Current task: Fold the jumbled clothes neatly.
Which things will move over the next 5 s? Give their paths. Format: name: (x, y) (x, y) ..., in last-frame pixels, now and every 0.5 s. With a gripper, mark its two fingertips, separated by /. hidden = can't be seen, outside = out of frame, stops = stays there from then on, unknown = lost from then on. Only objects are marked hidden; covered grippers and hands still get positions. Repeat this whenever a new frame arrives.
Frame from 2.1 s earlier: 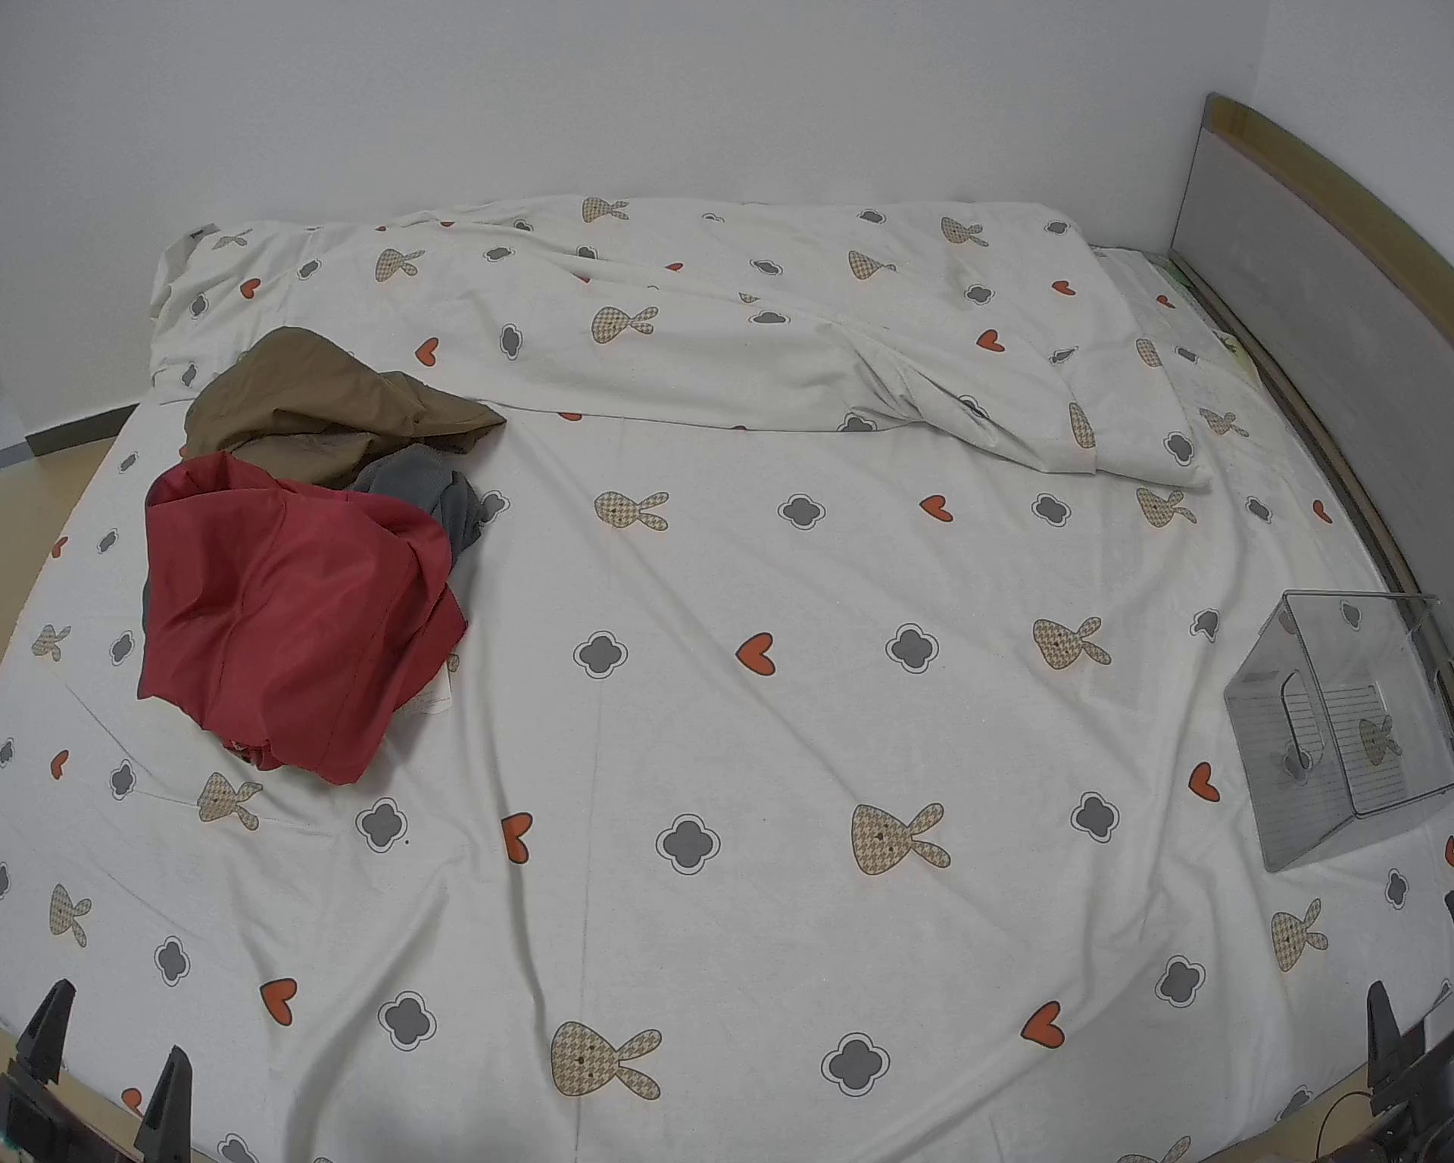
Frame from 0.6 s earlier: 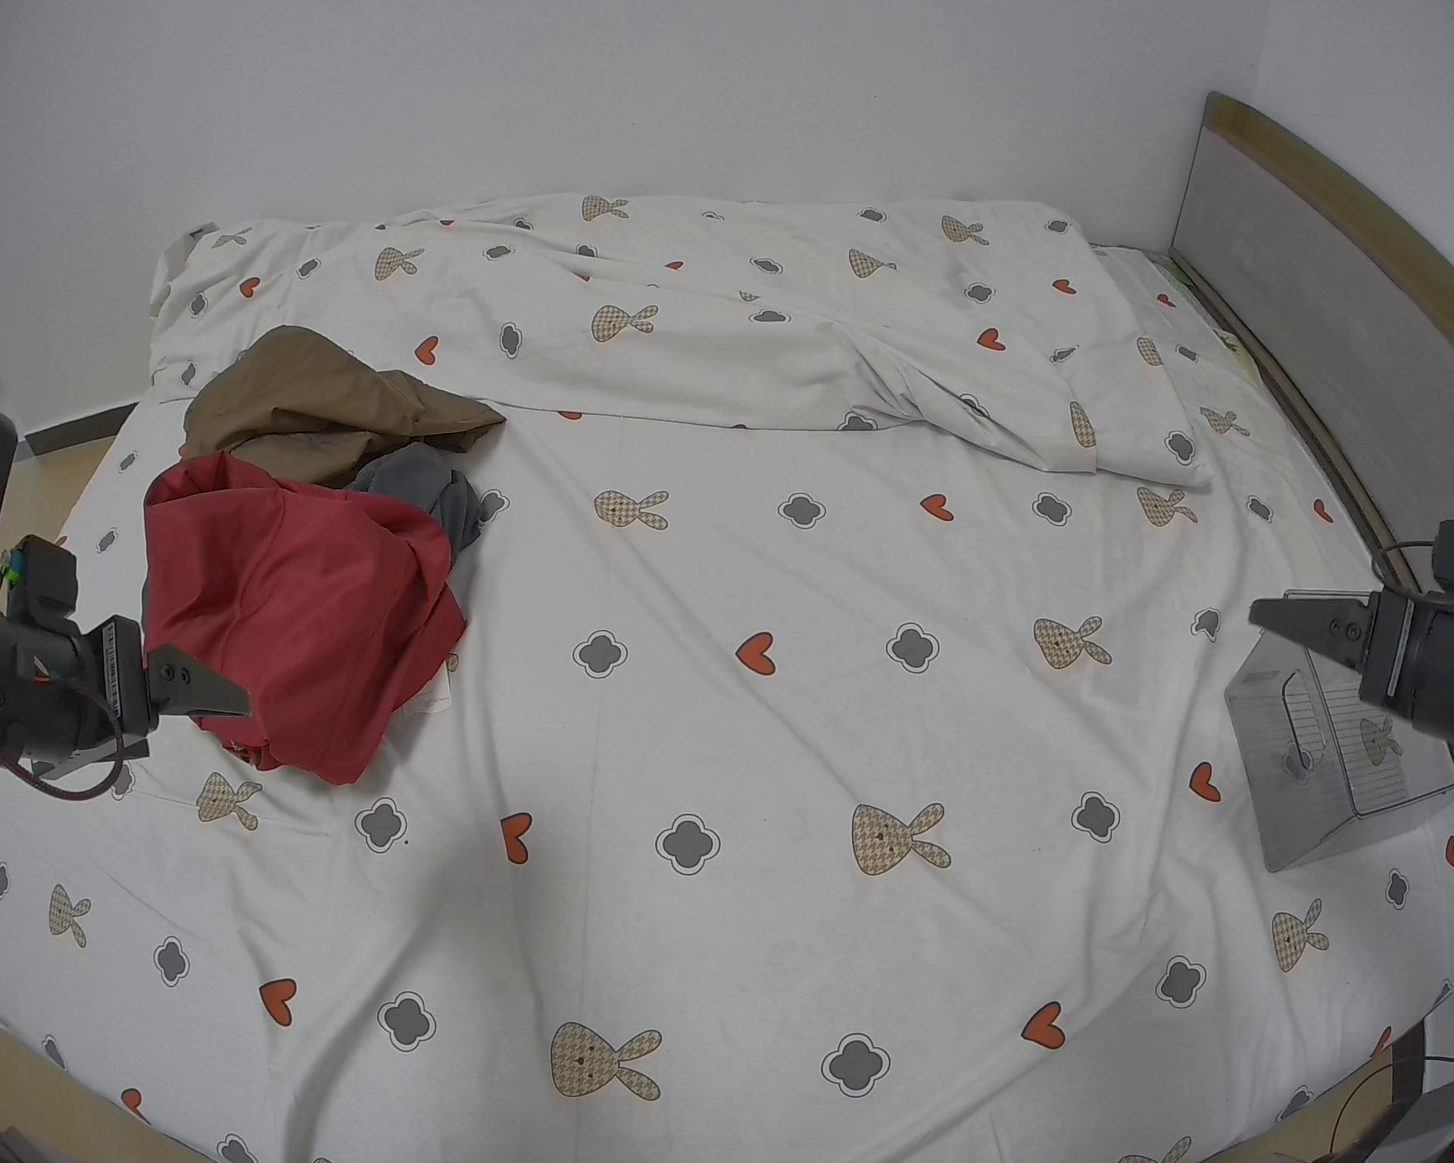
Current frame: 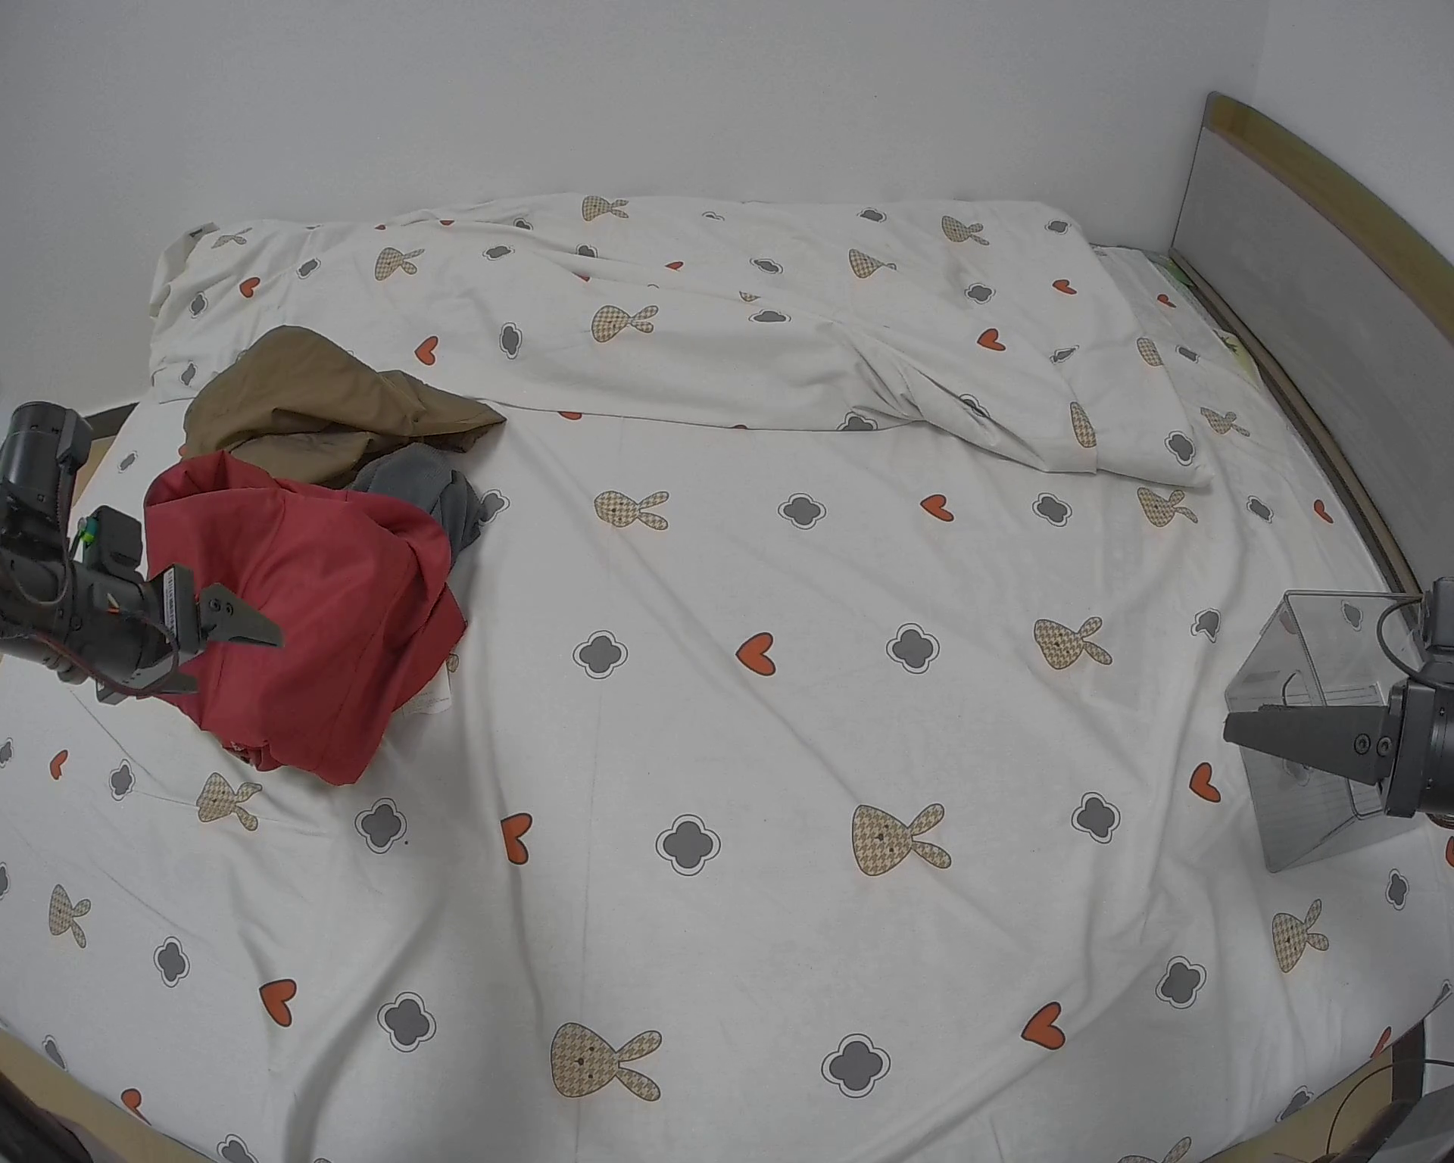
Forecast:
red button-up shirt: (300, 609) (299, 610) (298, 612) (301, 615) (319, 607) (433, 636) (674, 751) (772, 802) stops
robot's left gripper: (204, 676)/(284, 632) (196, 597)/(274, 556) (162, 538)/(234, 496) (215, 558)/(240, 545) (255, 514)/(259, 512) (449, 492)/(454, 490) (647, 462)/(659, 457) (617, 549)/(763, 505) (483, 638)/(624, 624) (315, 625)/(423, 620) (186, 596)/(237, 591)
robot's right gripper: (1240, 717)/(1267, 713) (1250, 714)/(1273, 708) (1250, 717)/(1272, 709) (1247, 723)/(1269, 713) (1247, 726)/(1268, 715) (1245, 731)/(1265, 718) (1242, 741)/(1261, 724) (1221, 765)/(1244, 745) (1058, 901)/(1120, 878) (1022, 951)/(1064, 902) (973, 947)/(1022, 900)

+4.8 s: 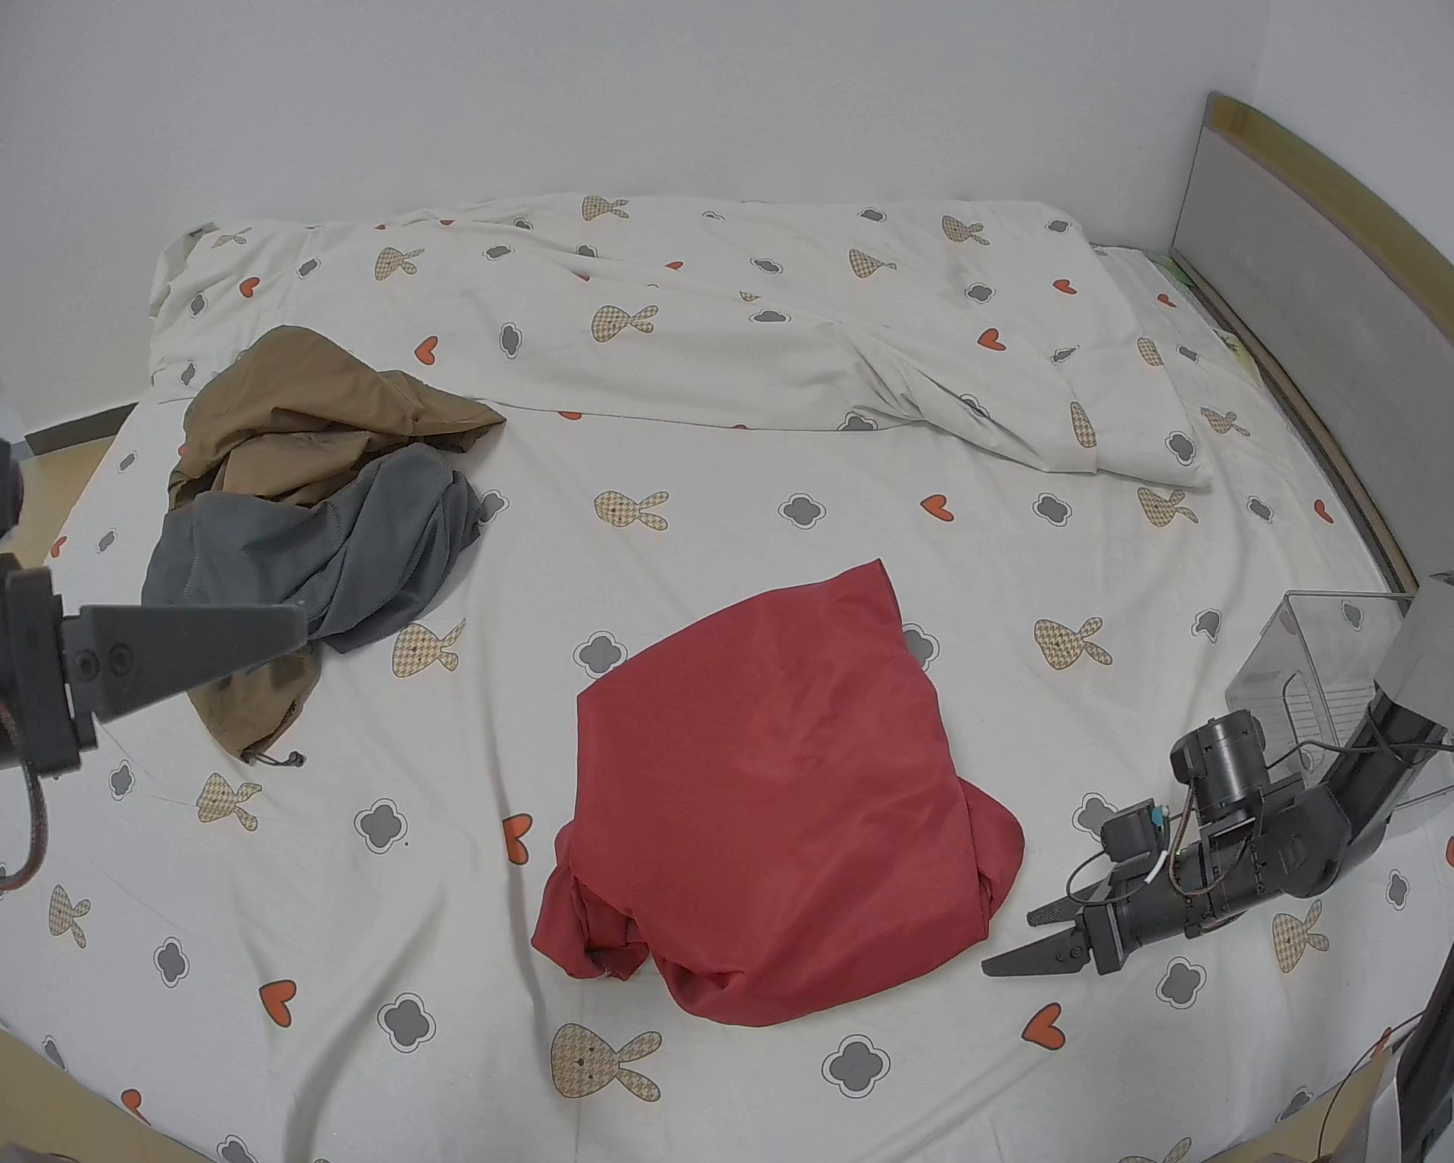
red button-up shirt: (775, 813) (775, 813) (775, 815) (878, 769) (981, 722) (881, 737) (845, 743) (785, 766) (770, 772) stops
robot's left gripper: (221, 611)/(293, 604) (165, 591)/(204, 587) (168, 600)/(210, 600) (187, 612)/(238, 614) (223, 625)/(290, 629) (345, 647)/(474, 677) (404, 682)/(549, 733) (403, 704)/(548, 762) (425, 724)/(573, 799) (499, 680)/(629, 718) (551, 667)/(660, 680)
robot's right gripper: (986, 958)/(1031, 911) (940, 920)/(989, 872) (946, 913)/(951, 908) (1049, 775)/(1052, 776) (1273, 497)/(1264, 507) (992, 493)/(990, 506) (909, 527)/(910, 539) (788, 470)/(823, 583) (834, 561)/(872, 676) (1129, 650)/(1115, 744) (1272, 701)/(1227, 769)

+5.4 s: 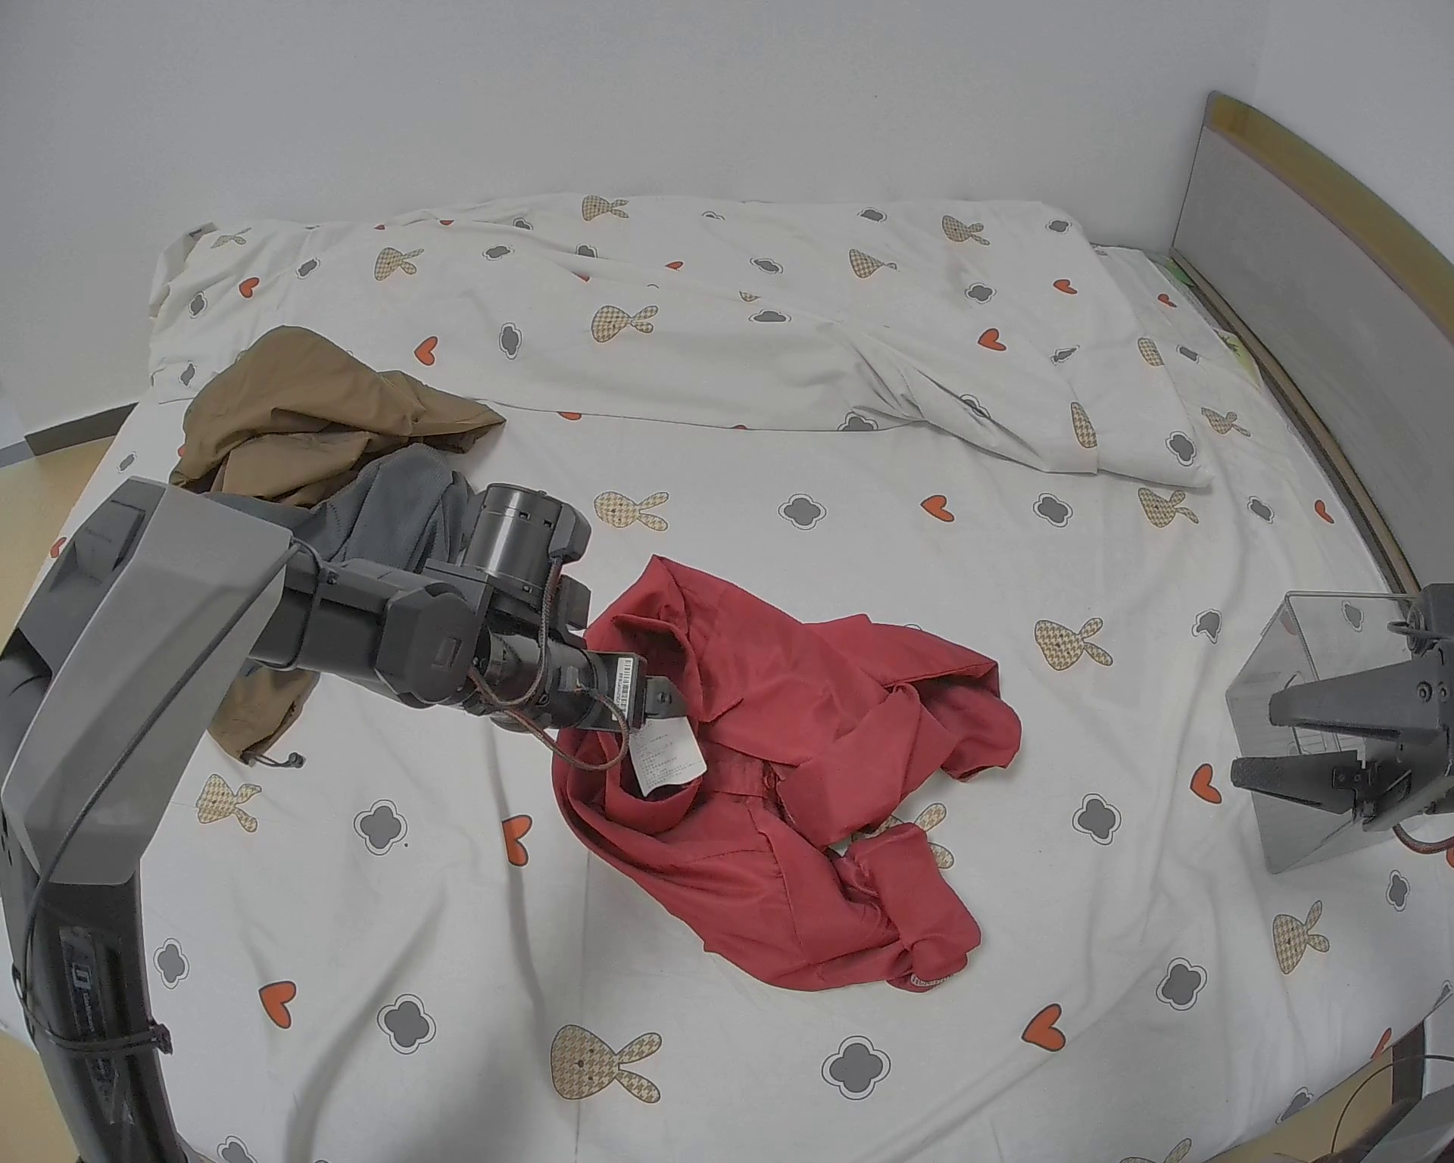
red button-up shirt: (770, 772) (770, 772) (773, 774) (773, 773) (772, 772) (765, 768) (752, 760) (664, 722) (611, 718) (624, 760) (629, 770)
robot's left gripper: (579, 696)/(685, 703) (599, 702)/(710, 713) (629, 701)/(746, 717) (629, 696)/(746, 709) (626, 711)/(743, 723) (684, 725)/(720, 728) (632, 668)/(637, 668) (356, 553)/(361, 552) (283, 593)/(288, 591) (232, 627)/(315, 586) (285, 626)/(355, 580)
robot's right gripper: (1285, 706)/(1239, 773) (1282, 709)/(1237, 776) (1281, 713)/(1236, 779) (1278, 721)/(1234, 787) (1281, 723)/(1236, 787) (1282, 723)/(1237, 788) (1283, 722)/(1238, 786) (1229, 704)/(1206, 778) (1080, 697)/(1115, 771) (1015, 712)/(1065, 780) (929, 692)/(999, 748)

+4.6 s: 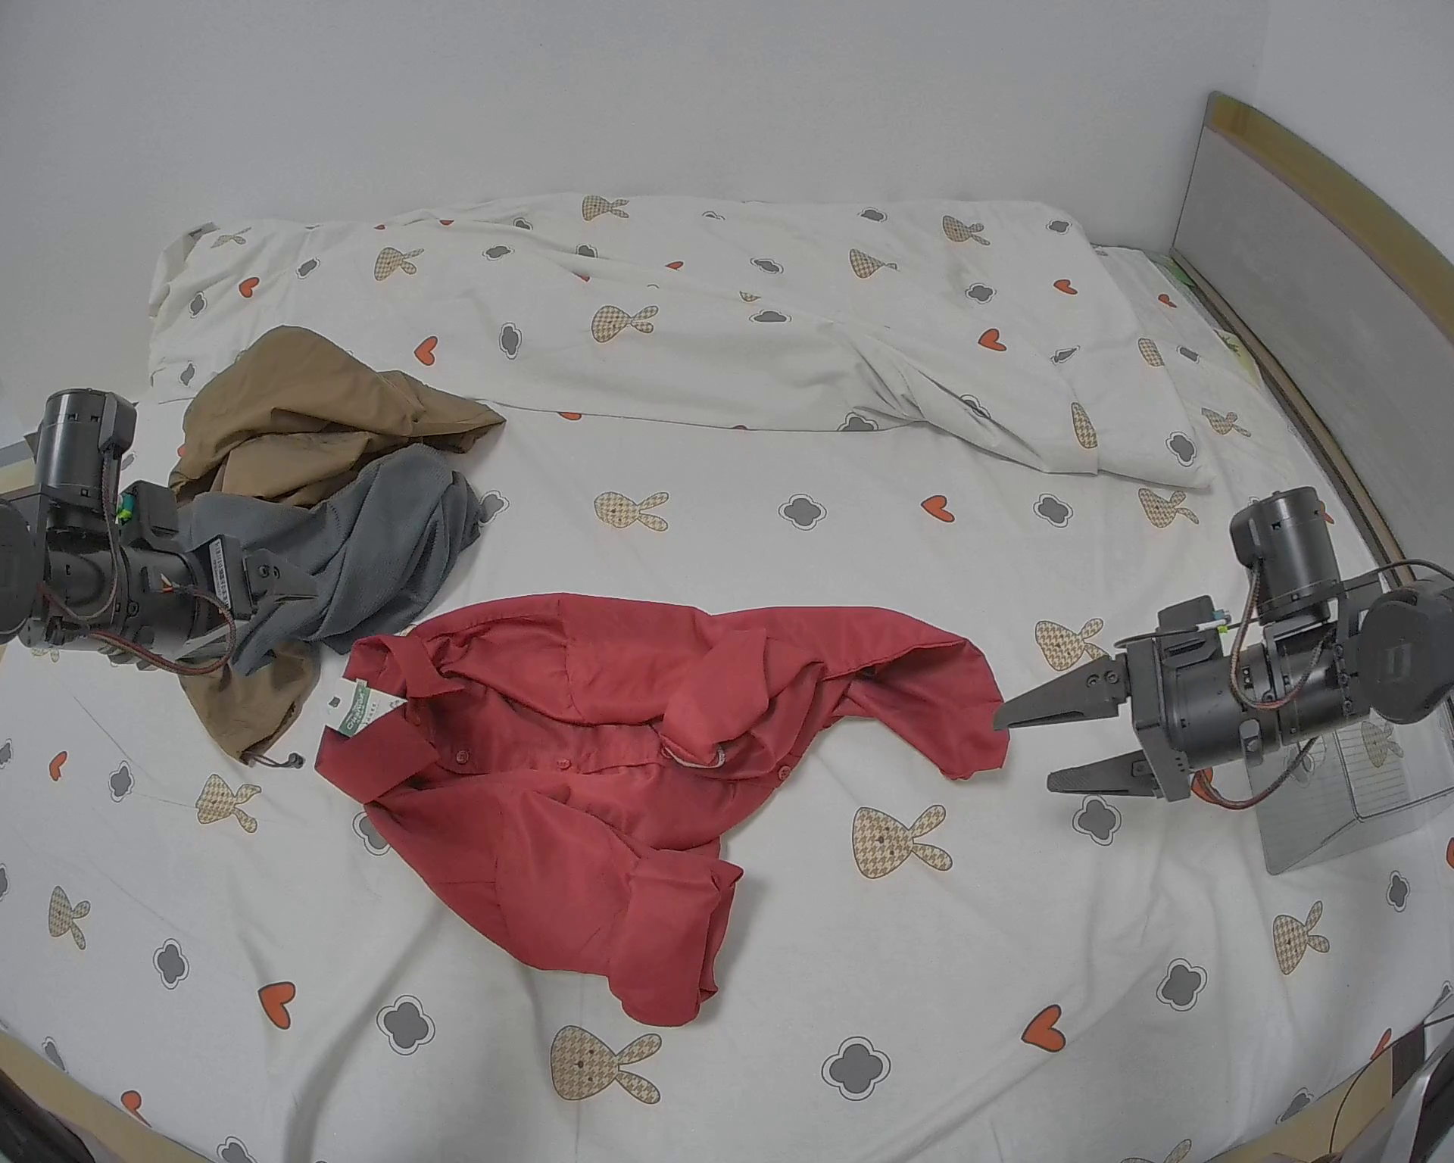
red button-up shirt: (629, 770) (629, 770) (634, 772) (634, 772) (632, 772) (666, 747) (749, 727) (768, 724) (753, 746) (732, 768) (732, 768)
robot's left gripper: (231, 628)/(319, 585) (287, 629)/(355, 585) (281, 628)/(349, 591) (287, 635)/(354, 599) (288, 636)/(355, 600) (289, 637)/(357, 601) (293, 638)/(361, 603) (298, 640)/(366, 607) (308, 650)/(378, 618) (374, 695)/(460, 697) (567, 807)/(682, 825)
robot's right gripper: (997, 712)/(1052, 777) (926, 680)/(1001, 729) (951, 699)/(1032, 717) (958, 695)/(1041, 711) (980, 716)/(985, 717) (1067, 560)/(1072, 562) (1185, 410)/(1189, 413) (1192, 416)/(1196, 419) (1101, 430)/(1162, 472) (1094, 505)/(1167, 553) (1146, 535)/(1210, 587)

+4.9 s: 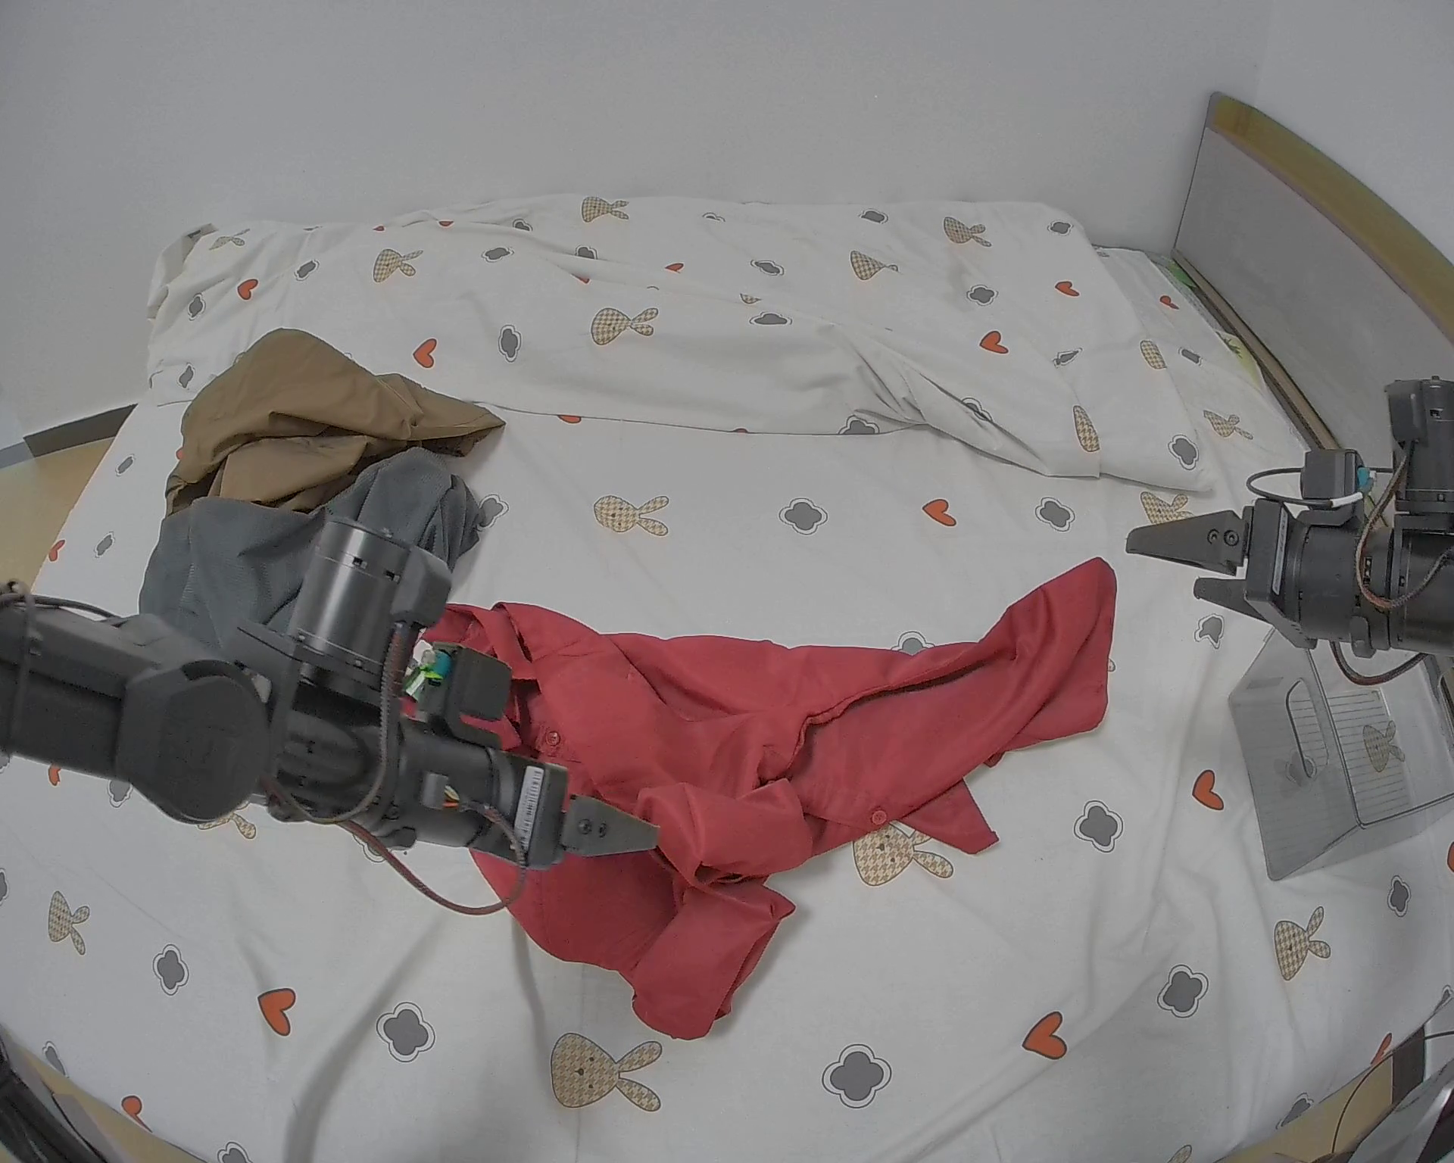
red button-up shirt: (732, 768) (732, 768) (732, 764) (730, 753) (725, 722) (727, 735) (730, 747) (732, 756) stops
robot's left gripper: (541, 792)/(653, 823) (636, 818)/(749, 784) (675, 820)/(780, 787) (691, 684)/(698, 681) (628, 513)/(634, 510) (552, 787)/(642, 765) (484, 793)/(585, 782) (494, 625)/(591, 641) (515, 722)/(615, 764) (532, 793)/(625, 842) (532, 875)/(623, 933)
robot's right gripper: (1135, 531)/(1201, 582) (1160, 546)/(1220, 598) (1162, 553)/(1222, 605) (1159, 567)/(1220, 617) (1143, 588)/(1205, 633) (1121, 617)/(1186, 655) (1121, 626)/(1186, 663) (1114, 661)/(1180, 692) (1062, 721)/(1135, 741) (1027, 770)/(1103, 780) (1020, 780)/(1097, 789)

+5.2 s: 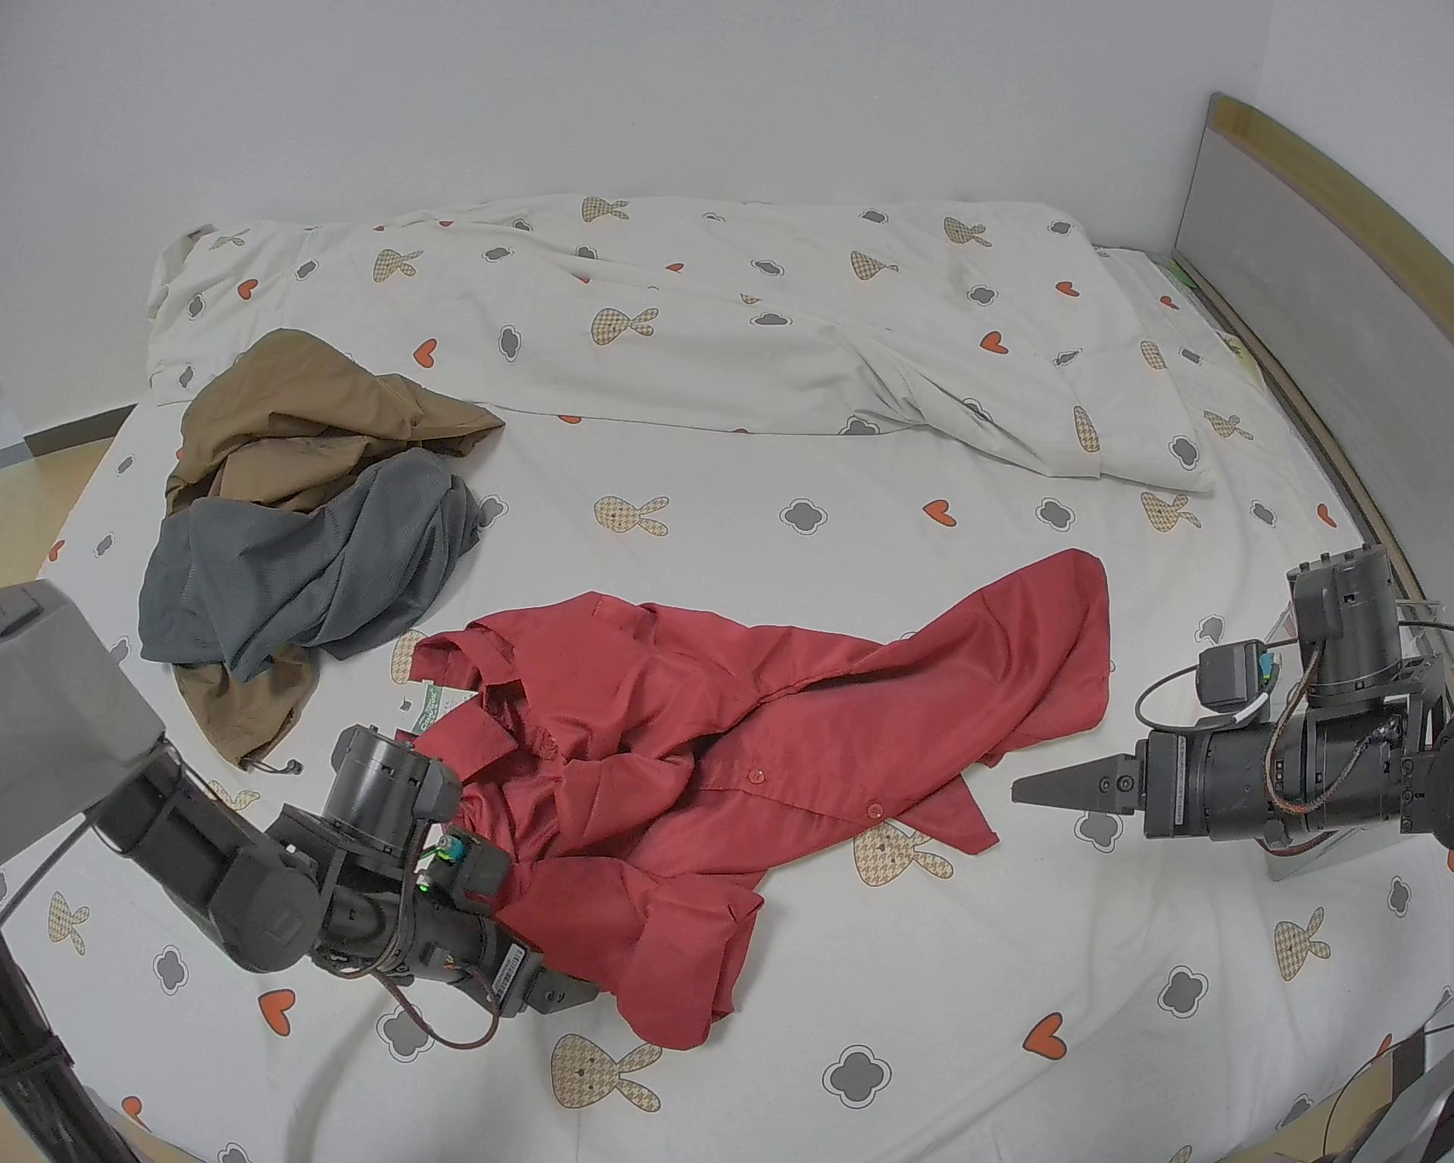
red button-up shirt: (725, 763) (725, 765) (725, 765) (725, 764) (726, 754) (730, 731) (731, 719) (730, 718) (756, 730) (786, 750) (782, 759)
robot's left gripper: (508, 916)/(600, 978) (535, 854)/(652, 915) (652, 895)/(788, 927) (678, 906)/(779, 934) (666, 890)/(677, 893) (567, 765)/(579, 766) (513, 747)/(525, 748) (509, 746)/(521, 747) (492, 731)/(503, 731) stops
robot's right gripper: (1019, 781)/(1096, 789) (1018, 781)/(1096, 789) (1019, 783)/(1097, 792) (1019, 784)/(1097, 792) (1014, 795)/(1093, 804) (920, 803)/(1004, 810) (905, 824)/(973, 828) (967, 805)/(972, 805) (1125, 715)/(1129, 717) (1175, 620)/(1179, 624) (1095, 729)/(1154, 765)

